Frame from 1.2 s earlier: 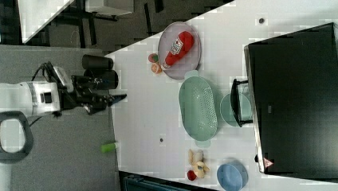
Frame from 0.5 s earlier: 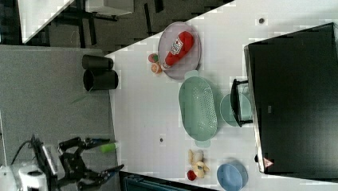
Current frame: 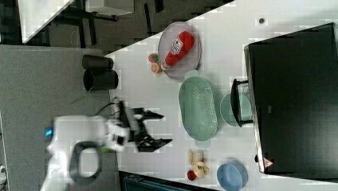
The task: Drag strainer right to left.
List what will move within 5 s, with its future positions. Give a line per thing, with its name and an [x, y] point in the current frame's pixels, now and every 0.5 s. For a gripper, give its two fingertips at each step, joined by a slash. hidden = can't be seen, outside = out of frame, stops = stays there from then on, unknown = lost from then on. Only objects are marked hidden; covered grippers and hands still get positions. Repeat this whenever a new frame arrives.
green oval strainer: [198, 109] [198, 109] [197, 109] [193, 113] [187, 115] [175, 117] [163, 118] [155, 119] [148, 119] [142, 119] [140, 117]
black robot gripper: [164, 117]/[173, 140] [180, 106]/[187, 129] [193, 100]/[198, 121] [192, 103]/[197, 124] [187, 106]/[192, 126] [175, 107]/[178, 126] [162, 108]/[164, 127] [155, 110]/[156, 128] [148, 112]/[150, 129] [144, 111]/[145, 128] [141, 111]/[143, 127]

